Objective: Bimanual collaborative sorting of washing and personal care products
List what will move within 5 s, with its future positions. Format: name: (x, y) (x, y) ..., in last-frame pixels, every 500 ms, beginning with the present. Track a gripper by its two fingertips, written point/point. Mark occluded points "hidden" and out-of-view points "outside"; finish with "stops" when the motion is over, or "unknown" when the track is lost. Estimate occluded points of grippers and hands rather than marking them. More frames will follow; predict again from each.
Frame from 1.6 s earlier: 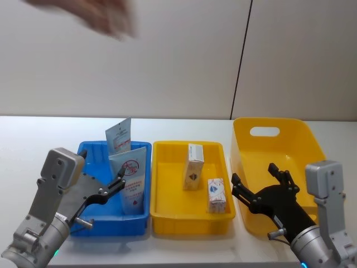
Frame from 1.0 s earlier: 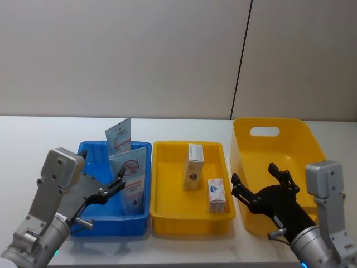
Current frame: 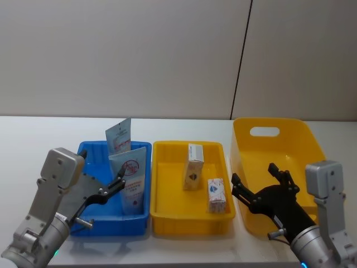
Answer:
robot's left gripper: (86, 152)/(122, 170) (87, 152)/(123, 170) (89, 158)/(123, 176) (88, 163)/(120, 182) (88, 159)/(117, 176) (96, 158)/(123, 175) (108, 155)/(131, 171) (118, 160)/(139, 176) (123, 166)/(143, 181) (123, 167)/(143, 182) (127, 165)/(145, 181)

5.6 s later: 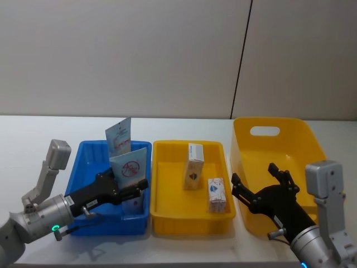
light blue cleanser tube with red logo: (131, 180) (132, 184) (132, 182) (124, 175) (114, 156) (110, 144) (107, 137) stops
robot's left gripper: (132, 166)/(148, 182) (136, 169)/(146, 178) (137, 171)/(142, 176) (129, 160)/(133, 164) (118, 136)/(123, 140) (107, 118)/(113, 122) (107, 115)/(113, 119) stops
robot's right gripper: (234, 175)/(270, 164) (234, 175)/(270, 164) (234, 175)/(270, 164) (234, 175)/(270, 164) (234, 175)/(270, 164) (234, 175)/(270, 164) (233, 176)/(269, 164) (219, 178)/(253, 164) (183, 176)/(215, 157) (145, 173)/(177, 152) (119, 177)/(151, 154)

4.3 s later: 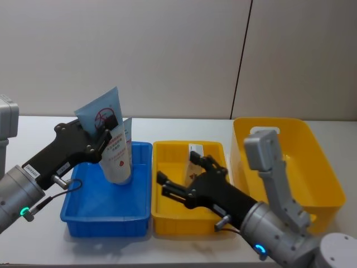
light blue cleanser tube with red logo: (107, 136) (107, 136) (107, 136) (107, 135) (107, 135) (107, 136) (109, 136) (123, 131) (160, 119) (212, 107) (255, 99)
robot's left gripper: (107, 114)/(114, 118) (108, 114)/(114, 118) (108, 114)/(114, 118) (108, 114)/(114, 118) (108, 114)/(114, 118) (108, 114)/(114, 118) (107, 112)/(117, 118) (100, 107)/(125, 123) (95, 106)/(126, 126) (75, 105)/(109, 123) (62, 105)/(98, 122)
robot's right gripper: (156, 174)/(189, 153) (128, 176)/(160, 153) (107, 174)/(141, 151) (89, 165)/(125, 142) (82, 161)/(115, 141) (86, 156)/(104, 145) (94, 154)/(106, 146) (109, 147)/(118, 142) (149, 131)/(157, 127) (204, 118)/(212, 116) (241, 109)/(249, 108)

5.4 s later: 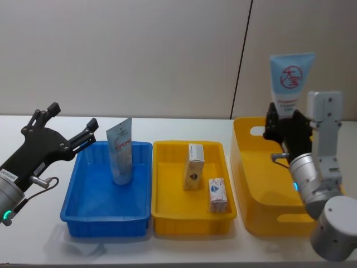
light blue cleanser tube with red logo: (289, 93) (305, 104) (307, 122) (303, 134) (286, 148) (268, 161) (265, 167) (265, 172) stops
robot's left gripper: (59, 105)/(95, 121) (58, 105)/(94, 121) (57, 105)/(94, 121) (57, 105)/(94, 121) (57, 105)/(94, 121) (57, 105)/(94, 121) (57, 105)/(94, 121) (57, 105)/(94, 121) (57, 105)/(94, 121) (65, 116)/(101, 132) (82, 144)/(118, 161)
robot's right gripper: (274, 104)/(283, 103) (291, 117)/(300, 117) (297, 136)/(305, 136) (297, 145)/(305, 144) (290, 147)/(311, 145) (283, 149)/(319, 146) (283, 149)/(319, 146) (283, 149)/(319, 146) (283, 149)/(319, 146) (276, 151)/(313, 147) (252, 162)/(289, 155)

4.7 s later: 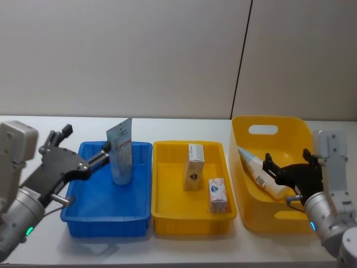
pink and white patterned soap box: (218, 195) (218, 195) (218, 195) (218, 195) (218, 195) (218, 195) (218, 195) (218, 195) (217, 195) (212, 195) (205, 195)
robot's left gripper: (73, 129)/(109, 145) (86, 150)/(122, 168) stops
robot's right gripper: (267, 154)/(304, 149) (243, 168)/(279, 159) (234, 175)/(270, 164) (233, 175)/(269, 164) (223, 188)/(257, 175) (216, 204)/(250, 191) (206, 207)/(240, 195) (199, 205)/(232, 194) (193, 203)/(226, 193) (190, 201)/(220, 192) (195, 198)/(212, 193)

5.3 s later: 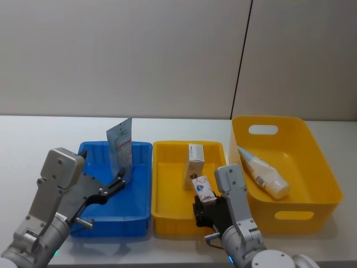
pink and white patterned soap box: (204, 194) (211, 158) (218, 123) (255, 103) (288, 115) (303, 143) (300, 192) (300, 197) (302, 200) stops
robot's right gripper: (197, 197)/(209, 193) (193, 174)/(205, 171) (206, 123)/(219, 121) (248, 97)/(261, 97) (282, 111)/(296, 112) (296, 143)/(309, 143) (296, 163)/(317, 164) (290, 169)/(326, 170) (290, 158)/(327, 160) (289, 135)/(326, 139) (281, 137)/(318, 138)

